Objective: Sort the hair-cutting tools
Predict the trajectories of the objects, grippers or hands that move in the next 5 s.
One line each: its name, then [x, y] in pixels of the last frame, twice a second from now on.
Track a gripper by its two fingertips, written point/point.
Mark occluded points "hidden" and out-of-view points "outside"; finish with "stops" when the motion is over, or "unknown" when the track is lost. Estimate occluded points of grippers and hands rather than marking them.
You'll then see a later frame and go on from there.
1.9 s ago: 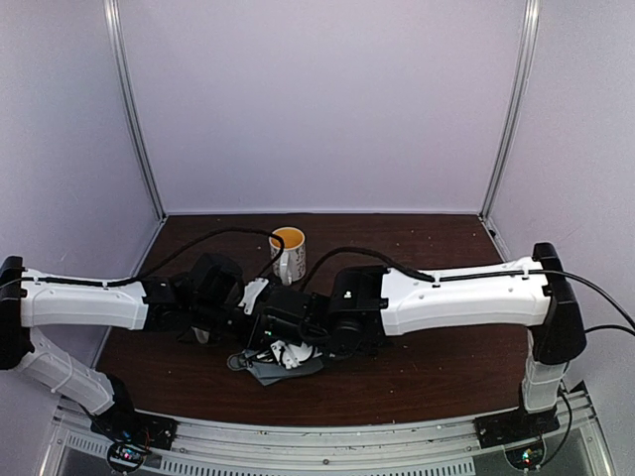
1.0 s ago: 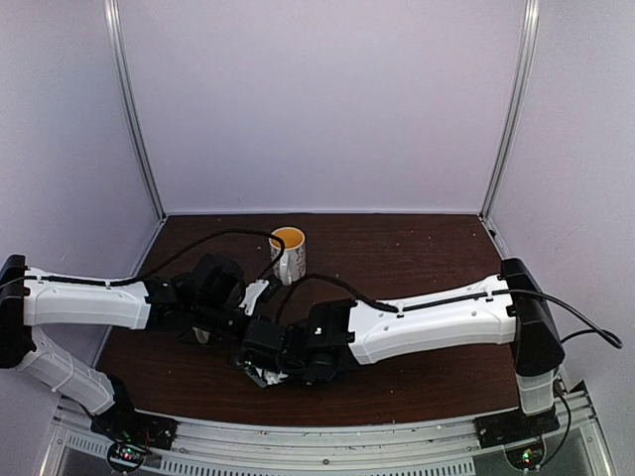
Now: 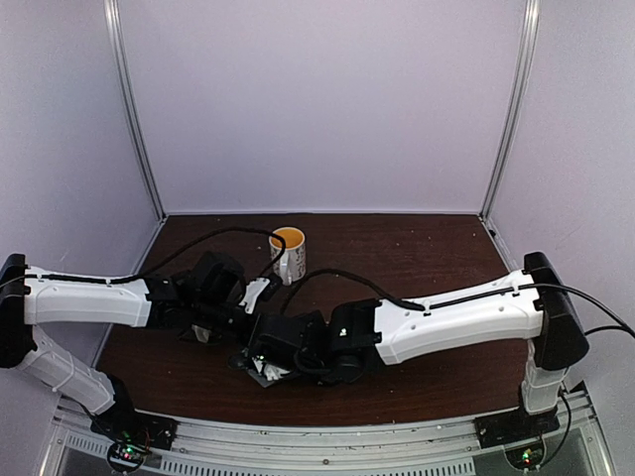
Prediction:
robot's left gripper: [283, 340]/[283, 341] [282, 341]/[282, 341] [270, 310]/[278, 316] [286, 326]/[294, 340] [296, 334]/[301, 350] [302, 337]/[306, 351] [308, 343]/[310, 350] [301, 337]/[301, 337] [304, 338]/[309, 355] [308, 356]/[313, 374] [300, 347]/[303, 355]
robot's right gripper: [305, 341]/[297, 320] [332, 339]/[327, 318] [343, 335]/[345, 314] [336, 352]/[338, 336] [340, 336]/[340, 334] stops

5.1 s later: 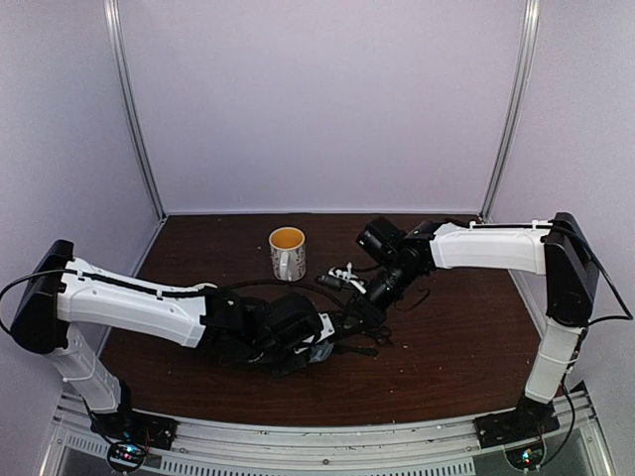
grey zipper pouch: [292, 349] [297, 343] [302, 342] [302, 342] [300, 340] [302, 346] [309, 354] stops
black scissors: hidden [300, 345] [307, 343] [306, 344] [306, 338] [309, 340] [313, 352] hidden hidden hidden hidden
robot's left gripper: [299, 344]/[301, 349] [277, 318]/[291, 339] [240, 322]/[262, 335] [240, 324]/[256, 329] [238, 316]/[239, 316] [243, 344]/[243, 344] [251, 350]/[252, 350] [256, 342]/[256, 342] stops
robot's right gripper: [337, 336]/[338, 335] [343, 340]/[343, 338] [355, 332]/[356, 330] [354, 337]/[356, 332] [364, 326]/[364, 326] [362, 341]/[362, 340] [376, 323]/[377, 310] [351, 351]/[347, 329] [340, 353]/[336, 336] [334, 345]/[333, 343] [333, 343]/[332, 341]

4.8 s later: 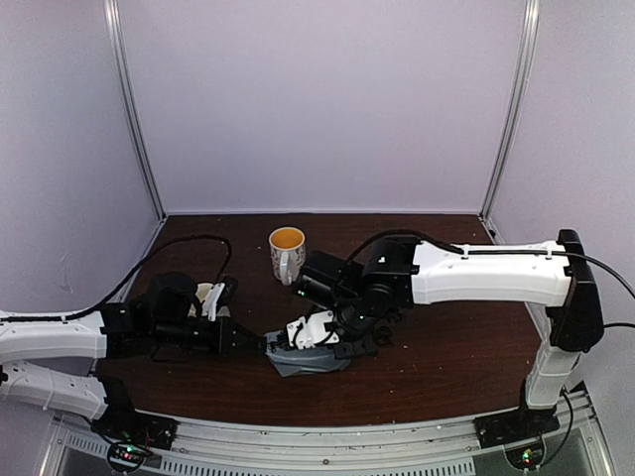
robot's right gripper: [335, 343]/[335, 341] [332, 342]/[331, 340] [338, 346]/[338, 344] [325, 348]/[325, 346] [322, 349]/[322, 347] [325, 348]/[323, 340] [328, 337]/[327, 334] [326, 339]/[325, 336] [325, 336]/[324, 333] [332, 342]/[328, 333] [356, 304]/[355, 282]

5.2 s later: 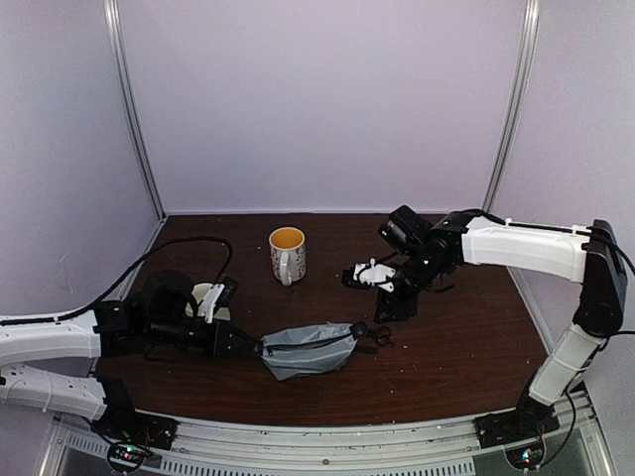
grey zipper pouch: [310, 350] [289, 356] [291, 356] [291, 355] [291, 354] [293, 353] stops
black-handled scissors with silver blades: [364, 332] [363, 332] [362, 331] [362, 331] [364, 326] [374, 292] [333, 311] [294, 342] [289, 346] stops
robot's left gripper: [253, 343]/[254, 343] [233, 351]/[233, 351] [236, 350]/[236, 350] [236, 347]/[236, 347] [236, 345]/[236, 345] [237, 342]/[237, 343] [238, 338]/[239, 338] stops
robot's right gripper: [375, 321]/[377, 304] [385, 337]/[388, 324] [386, 336]/[388, 325] [383, 339]/[385, 329] [385, 334]/[386, 331] [405, 293]/[405, 289] [370, 300]/[369, 296] [350, 309]/[349, 306] [337, 322]/[335, 319] [339, 317]/[337, 314] [328, 317]/[326, 314]

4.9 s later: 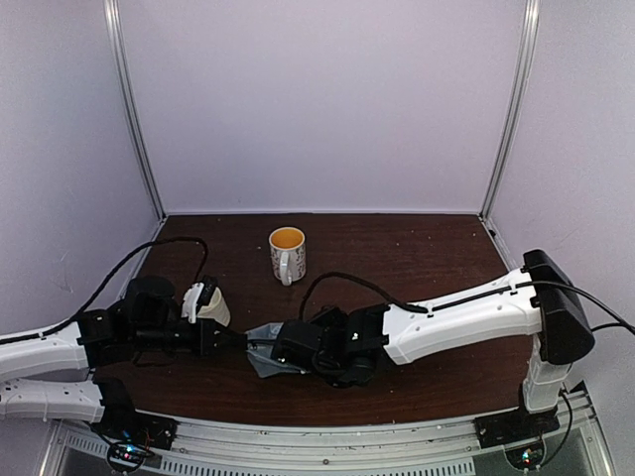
grey zipper pouch: [293, 349] [292, 348] [290, 346] [290, 346] [289, 345] [289, 345] [290, 348] [288, 348] [283, 353] stops
black-handled scissors with silver blades: [288, 345] hidden [299, 333] [299, 333] [298, 333] [298, 333] [297, 340] [297, 336] [291, 347] [285, 350] [288, 345]
robot's left gripper: [238, 337]/[238, 337] [239, 337]/[240, 337] [227, 318]/[238, 323] [262, 310]/[277, 322] [288, 313]/[300, 321] [299, 317]/[309, 324] [302, 321]/[305, 323] [296, 314]/[297, 315] [307, 325]/[310, 329] [307, 329]/[314, 340] [293, 338]/[303, 355]
robot's right gripper: [333, 317]/[331, 314] [319, 322]/[309, 305] [356, 284]/[360, 259] [339, 338]/[344, 326] [340, 321]/[341, 320] [340, 320]/[340, 319] [339, 322]/[340, 321] [337, 321]/[337, 321] [335, 333]/[335, 333] [328, 330]/[328, 330] [330, 331]/[331, 331]

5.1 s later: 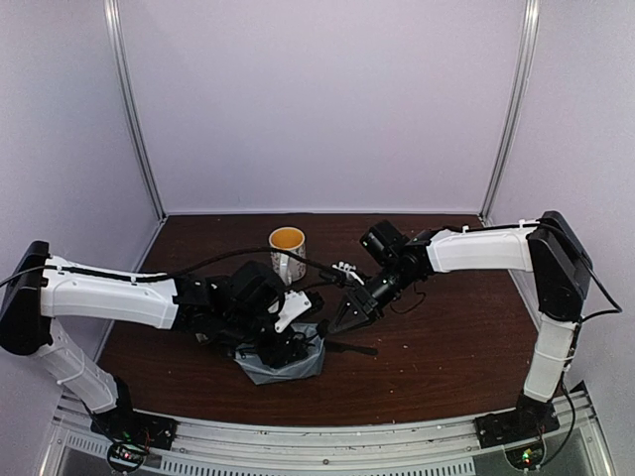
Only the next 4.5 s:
grey zipper pouch: [280, 353] [281, 353] [284, 354] [285, 354] [286, 354] [289, 359] [291, 359] [290, 354] [291, 350] [294, 363]
black-handled scissors with silver blades: [289, 344] [290, 344] [292, 345] [293, 346] [295, 345] [297, 352] [298, 352] [297, 345] [298, 341] [300, 352]
robot's left gripper: [292, 334]/[305, 356] [291, 336]/[305, 361] [298, 340]/[306, 353] [309, 340]/[320, 362] [300, 343]/[310, 360] [305, 355]/[312, 371] [307, 354]/[316, 372] [297, 343]/[311, 361] [293, 334]/[309, 350] [297, 339]/[301, 344]

